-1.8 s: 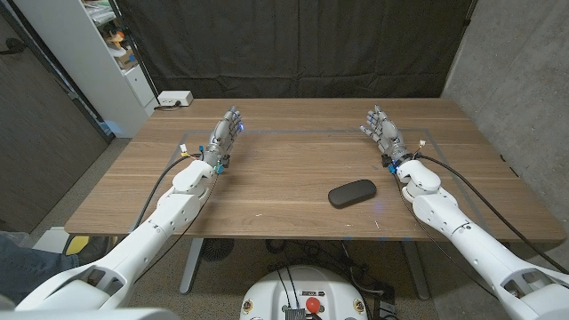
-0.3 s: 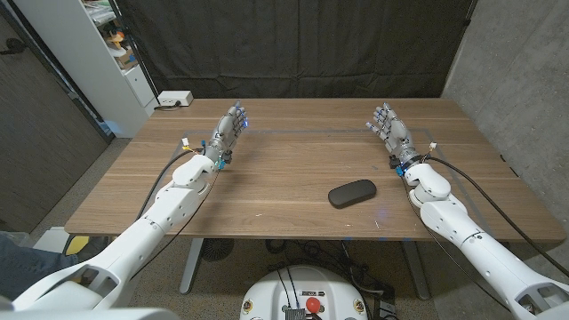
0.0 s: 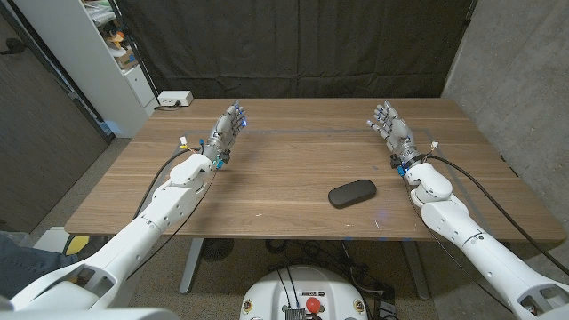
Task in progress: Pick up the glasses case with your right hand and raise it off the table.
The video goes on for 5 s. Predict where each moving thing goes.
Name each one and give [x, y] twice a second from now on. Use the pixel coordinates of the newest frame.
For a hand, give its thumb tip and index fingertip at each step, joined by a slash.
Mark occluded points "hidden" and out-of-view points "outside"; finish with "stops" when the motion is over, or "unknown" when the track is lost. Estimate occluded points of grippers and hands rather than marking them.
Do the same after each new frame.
right robot hand: [367, 122]/[378, 106] [369, 119]/[380, 103] [371, 118]/[381, 102] [371, 117]/[381, 101] [372, 117]/[381, 99] [371, 112]/[379, 94] [371, 111]/[379, 92] [371, 113]/[380, 94] [370, 115]/[378, 97] [369, 118]/[375, 100] [368, 122]/[374, 104]

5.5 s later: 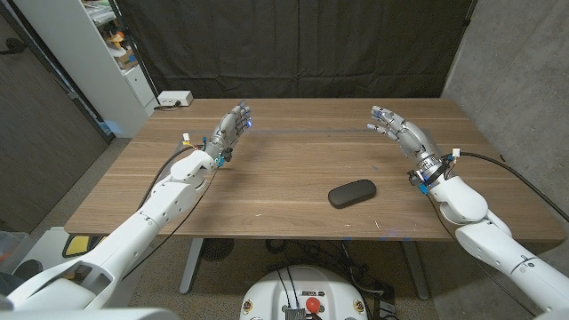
right robot hand: [367, 125]/[373, 108] [367, 127]/[373, 109] [367, 128]/[372, 111] [366, 129]/[370, 112] [365, 130]/[369, 113] [365, 133]/[367, 116] [370, 137]/[366, 119] [370, 144]/[364, 122] [368, 149]/[362, 124] [364, 155]/[358, 127] [361, 162]/[354, 131]

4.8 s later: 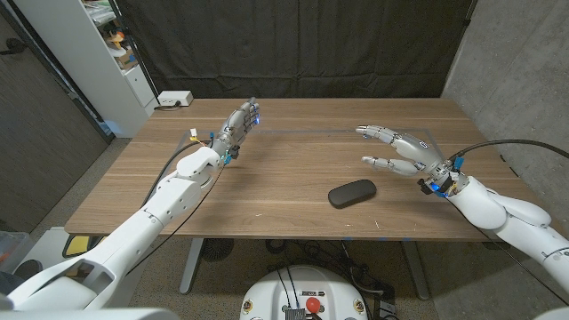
right robot hand: [362, 159]/[356, 129] [359, 165]/[352, 134] [357, 169]/[349, 138] [356, 172]/[346, 141] [354, 174]/[343, 144] [352, 176]/[341, 148] [352, 177]/[339, 149] [354, 181]/[339, 151] [354, 185]/[339, 155] [353, 189]/[338, 159] [352, 192]/[336, 163]

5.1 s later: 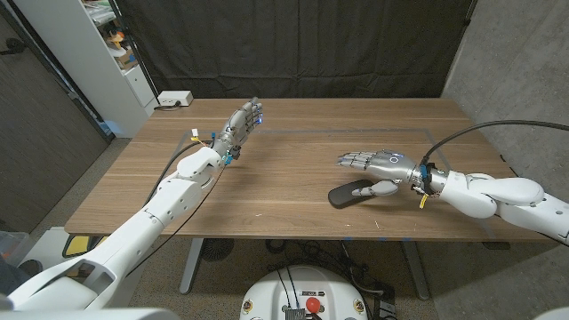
right robot hand: [351, 193]/[336, 164] [350, 193]/[335, 164] [349, 194]/[333, 165] [351, 198]/[335, 170] [354, 202]/[336, 175] [355, 203]/[338, 177] stops

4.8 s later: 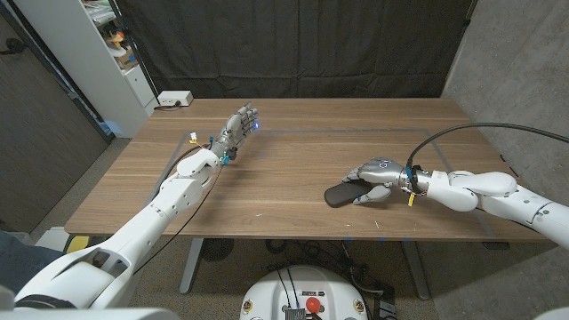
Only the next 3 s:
black glasses case: [349, 193] [349, 192] [349, 187] [349, 180] [351, 173] [353, 165] [354, 160]
right robot hand: [353, 203]/[341, 180] [354, 203]/[342, 180] [354, 198]/[343, 175] [355, 192]/[343, 168] [355, 184]/[345, 160] [357, 177]/[347, 151] [358, 173]/[348, 147]

